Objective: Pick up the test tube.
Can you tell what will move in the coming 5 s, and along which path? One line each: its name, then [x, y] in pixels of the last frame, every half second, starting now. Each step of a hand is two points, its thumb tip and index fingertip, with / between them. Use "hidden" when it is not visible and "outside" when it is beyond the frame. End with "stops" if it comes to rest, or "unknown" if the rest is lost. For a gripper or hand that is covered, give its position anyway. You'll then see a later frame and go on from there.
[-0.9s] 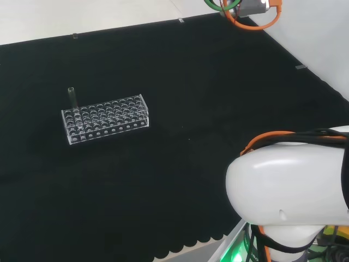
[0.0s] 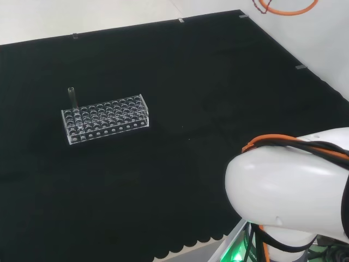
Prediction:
five-fingered robot hand: outside outside outside outside [142, 26]/[145, 2] [120, 41]/[122, 20] [103, 61]/[103, 41] [86, 80]/[85, 63] [77, 93]/[74, 78] [77, 97]/[74, 83] [79, 100]/[74, 87]

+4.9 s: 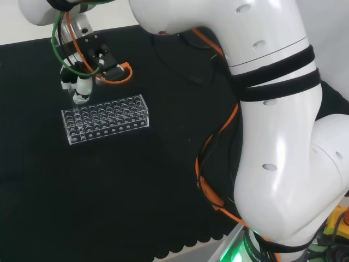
clear glass test tube: [77, 114] [77, 114] [77, 114] [77, 114] [77, 114] [76, 114] [76, 114] [76, 113] [76, 110] [76, 106] [75, 100]
five-fingered robot hand: [78, 100]/[74, 87] [82, 99]/[75, 87] [75, 97]/[70, 86] [75, 97]/[68, 89] [74, 98]/[67, 91] [74, 97]/[65, 91] [74, 96]/[65, 90] [74, 95]/[65, 90] [75, 91]/[66, 86] [75, 87]/[66, 81] [75, 80]/[65, 75]

